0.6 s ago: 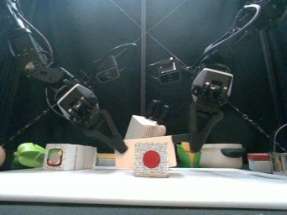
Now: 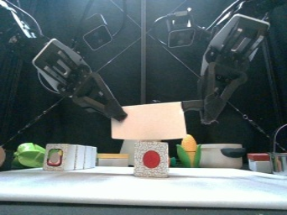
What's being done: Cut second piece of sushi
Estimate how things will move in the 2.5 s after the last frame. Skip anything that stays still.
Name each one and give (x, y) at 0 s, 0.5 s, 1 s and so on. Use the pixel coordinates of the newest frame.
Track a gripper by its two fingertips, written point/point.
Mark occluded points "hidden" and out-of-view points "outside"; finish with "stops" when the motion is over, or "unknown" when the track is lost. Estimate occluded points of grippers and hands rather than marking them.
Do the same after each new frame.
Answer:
toy cleaver with black handle: (154, 119) (154, 118) (154, 123) (153, 121) (153, 127) (153, 145)
left gripper: (124, 118)/(122, 118) (123, 117)/(121, 118) (124, 121)/(122, 122) (123, 119)/(122, 120) (124, 126)/(122, 126) (122, 144)/(120, 143)
right gripper: (208, 123)/(204, 123) (209, 120)/(205, 120) (211, 128)/(207, 127) (208, 126)/(205, 125) (208, 132)/(205, 131) (210, 149)/(206, 147)

